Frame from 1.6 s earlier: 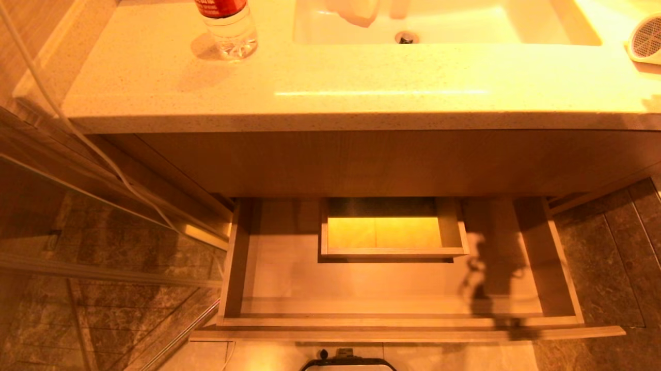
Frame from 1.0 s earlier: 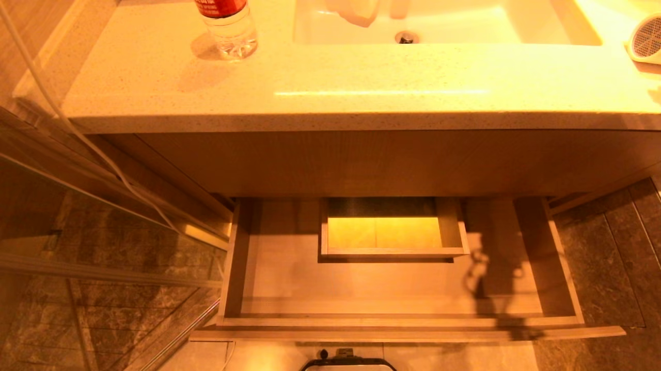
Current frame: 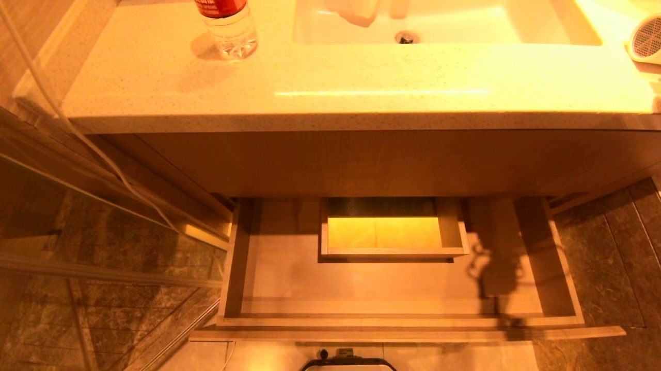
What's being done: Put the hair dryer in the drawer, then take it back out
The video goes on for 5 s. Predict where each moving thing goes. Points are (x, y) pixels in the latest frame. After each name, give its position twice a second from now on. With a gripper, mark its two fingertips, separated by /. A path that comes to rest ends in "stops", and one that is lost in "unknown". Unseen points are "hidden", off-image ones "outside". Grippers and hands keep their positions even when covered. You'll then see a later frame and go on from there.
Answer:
white hair dryer: (655, 43) (655, 43) (655, 43) (655, 39) (656, 33) (657, 26) (659, 33) (660, 37) hidden hidden hidden
robot's right gripper: outside (656, 98)/outside outside outside outside outside outside outside outside stops

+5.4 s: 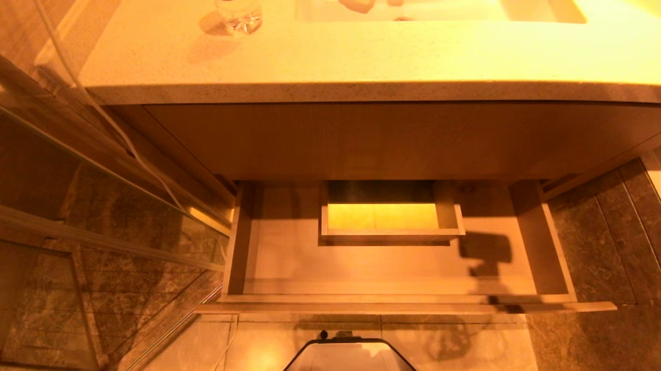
white hair dryer: hidden hidden hidden hidden hidden hidden hidden hidden (660, 113) (659, 131) (658, 131)
wooden drawer: (397, 246) (395, 231) (395, 229) (396, 227) (400, 221) (405, 216) (411, 222) (413, 228) stops

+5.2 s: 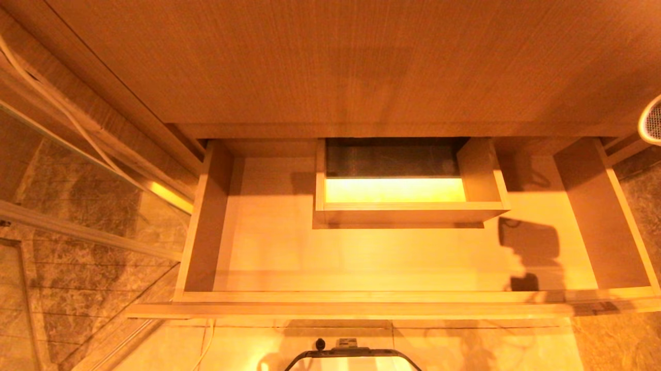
white hair dryer: (658, 126) (658, 124) (658, 123) (658, 122) (656, 141) (651, 167) (634, 182) (606, 190) (578, 199) (557, 203) (546, 209)
robot's right gripper: outside outside outside outside outside outside outside (620, 221)/(644, 223) (578, 215)/(599, 215) (559, 218)/(578, 218) (545, 223)/(563, 222)

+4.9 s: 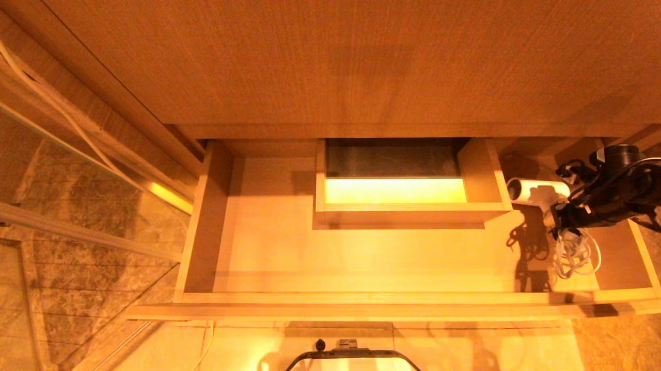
white hair dryer: (546, 209) (543, 211) (543, 213) (543, 214) (543, 214) (543, 214) (543, 214) (543, 214) (543, 214) (538, 203) (528, 176)
wooden drawer: (413, 229) (413, 229) (413, 229) (413, 229) (413, 229) (413, 229) (413, 229) (413, 229) (413, 229) (411, 218) (406, 192)
robot's right gripper: (547, 222)/(565, 221) (537, 228)/(554, 227) (539, 230)/(560, 229) (537, 222)/(573, 219) (555, 204)/(602, 200) (621, 198)/(656, 191) outside (656, 324)/(658, 324) (628, 336)/(630, 336) (617, 311)/(619, 311) (605, 252)/(607, 251)

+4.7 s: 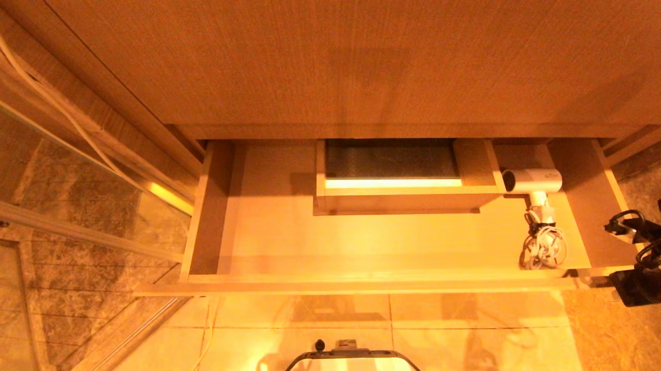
white hair dryer: (536, 199) (524, 165) (518, 143) hidden hidden (511, 134) (516, 140) (520, 150) (524, 162) (521, 153) (517, 142)
wooden drawer: (410, 213) (405, 182) (400, 159) (398, 152) (397, 146) (398, 148) (399, 155) (401, 164) (404, 177) (402, 167) (400, 157)
robot's right gripper: (614, 296)/(615, 295) (601, 229)/(602, 229) (603, 200)/(604, 200) (615, 211)/(616, 211) (636, 227)/(638, 227) outside (655, 249)/(657, 249) (618, 239)/(619, 238) (607, 220)/(608, 220) (609, 205)/(611, 205) (602, 180)/(603, 179)

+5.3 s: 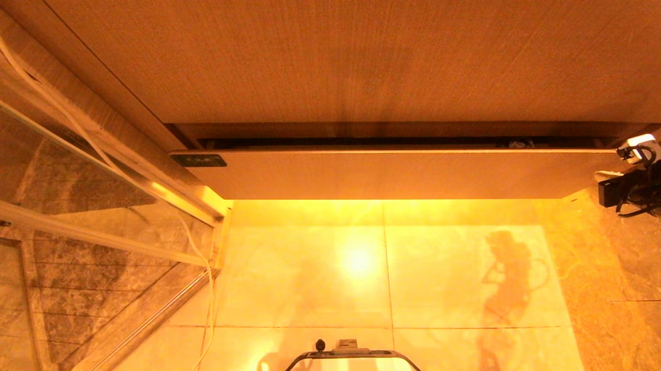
robot's right gripper: (596, 174)/(597, 174) (593, 170)/(594, 170) (591, 159)/(593, 159) (584, 158)/(585, 158) (577, 155)/(578, 155) (570, 156)/(571, 156) (577, 183)/(578, 183) (656, 243)/(658, 242) outside outside outside

